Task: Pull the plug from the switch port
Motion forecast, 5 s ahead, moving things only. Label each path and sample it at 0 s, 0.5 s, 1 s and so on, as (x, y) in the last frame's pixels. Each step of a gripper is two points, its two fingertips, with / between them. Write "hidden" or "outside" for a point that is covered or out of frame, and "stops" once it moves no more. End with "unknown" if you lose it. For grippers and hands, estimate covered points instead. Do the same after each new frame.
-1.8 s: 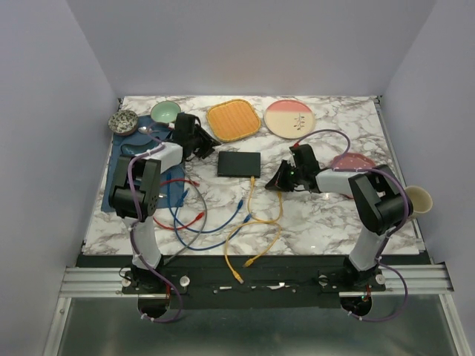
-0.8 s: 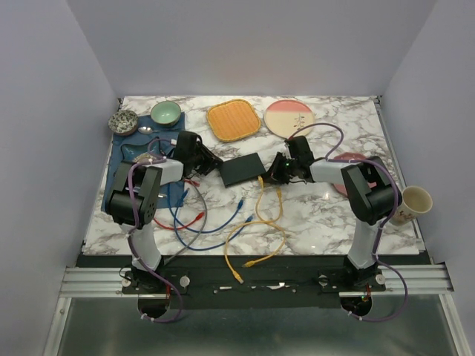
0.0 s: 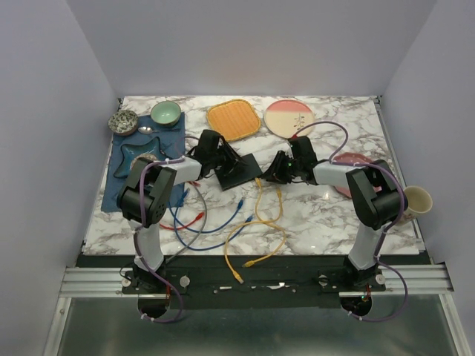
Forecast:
black network switch: (237, 171) (237, 171) (237, 171) (237, 171) (238, 171) (240, 166) (242, 162) stops
yellow ethernet cable: (266, 225) (266, 225) (266, 225) (266, 225) (266, 225) (269, 230) (279, 231) (287, 229) stops
robot's left gripper: (242, 168)/(247, 163) (243, 167)/(247, 162) (243, 168)/(247, 162) (243, 168)/(247, 162) (245, 179)/(250, 174) (247, 178)/(252, 173) (232, 172)/(237, 166) (218, 180)/(225, 174) (200, 175)/(212, 168) (192, 178)/(205, 173) (178, 180)/(201, 173)
robot's right gripper: (262, 177)/(266, 179) (256, 179)/(260, 182) (255, 178)/(259, 181) (256, 180)/(257, 181) (257, 180)/(258, 180) (259, 185)/(260, 186) (278, 169)/(279, 169) (280, 193)/(282, 193) (284, 178)/(297, 181) (289, 181)/(303, 183) (295, 184)/(309, 186)

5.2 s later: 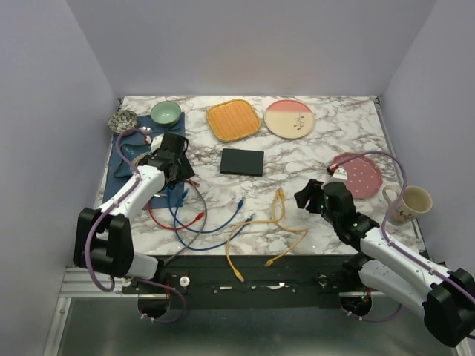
yellow ethernet cable: (286, 231) (286, 231) (286, 231) (291, 231) (302, 238) (324, 243) stops
yellow ethernet cable: (251, 232) (251, 232) (251, 232) (256, 232) (284, 231) (315, 235) stops
red ethernet cable: (174, 205) (174, 205) (176, 205) (205, 204) (240, 205) (243, 204) (243, 204) (243, 204) (243, 204) (246, 203) (261, 201)
blue ethernet cable: (200, 213) (200, 213) (200, 213) (241, 220) (263, 212) (262, 208) (260, 208) (260, 208) (260, 208) (260, 209) (264, 210)
blue ethernet cable: (206, 228) (206, 228) (206, 228) (237, 223) (284, 213) (313, 212) stops
grey ethernet cable: (190, 214) (190, 214) (190, 214) (203, 217) (254, 215) (282, 212) (275, 211) stops
robot's left gripper: (167, 185)/(187, 176) (169, 206)/(186, 195) (175, 219)/(186, 209) (212, 215)/(212, 215) (263, 197)/(263, 197) (296, 198)/(302, 198) (248, 166)/(267, 164) (210, 192)/(226, 186) (191, 197)/(207, 189) (194, 199)/(209, 190) (195, 200)/(209, 191)
robot's right gripper: (296, 194)/(309, 196) (293, 200)/(305, 201) (290, 199)/(302, 200) (292, 197)/(304, 198) (302, 177)/(314, 178) (307, 170)/(321, 172) (292, 180)/(306, 180) (244, 215)/(254, 208) (236, 229)/(249, 216) (242, 222)/(251, 214) (249, 218)/(249, 218)

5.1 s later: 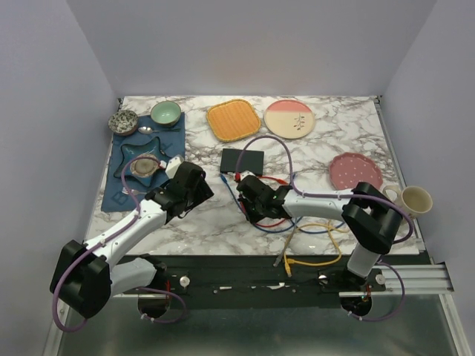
yellow ethernet cable: (324, 243) (333, 251) (337, 247) stops
yellow ethernet cable: (315, 235) (332, 243) stops
red ethernet cable: (264, 201) (306, 203) (324, 194) (321, 185) stops
blue ethernet cable: (264, 211) (302, 214) (304, 223) (303, 224) (303, 224) (308, 224) (334, 211) stops
blue ethernet cable: (312, 211) (332, 218) (338, 215) (337, 212) (337, 211) (337, 211) (343, 210) stops
grey ethernet cable: (275, 211) (295, 213) (301, 210) (298, 210) (298, 210) (299, 210) (303, 210) stops
robot's left gripper: (196, 200)/(210, 191) (201, 200)/(215, 191) (203, 200)/(217, 191) (204, 200)/(218, 192) (204, 202)/(218, 193) (204, 203)/(217, 194) (203, 202)/(217, 194) (205, 186)/(217, 176) (208, 190)/(220, 180) (212, 193)/(223, 183) (207, 190)/(219, 179)
robot's right gripper: (250, 218)/(250, 218) (290, 211)/(290, 211) (312, 193)/(312, 193) (301, 183)/(316, 187) (264, 219)/(279, 212) (281, 212)/(281, 212) (305, 172)/(317, 175) (267, 158)/(280, 159) (272, 176)/(280, 176) (280, 178)/(280, 178) (294, 171)/(295, 171)

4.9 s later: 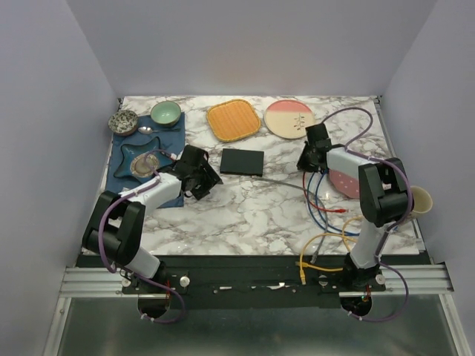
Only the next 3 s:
black network switch: (242, 162) (242, 162) (235, 165) (238, 176) (241, 187) (245, 192) (249, 194)
robot's left gripper: (209, 192)/(221, 182) (207, 171)/(216, 162) (212, 170)/(216, 166) (196, 191)/(200, 187) (209, 193)/(213, 189) (219, 191)/(223, 187) (218, 202)/(224, 198)
robot's right gripper: (298, 168)/(298, 168) (268, 162)/(268, 162) (259, 165)/(259, 165) (243, 181)/(243, 181) (255, 210)/(255, 210) (267, 207)/(267, 207) (273, 196)/(273, 196)

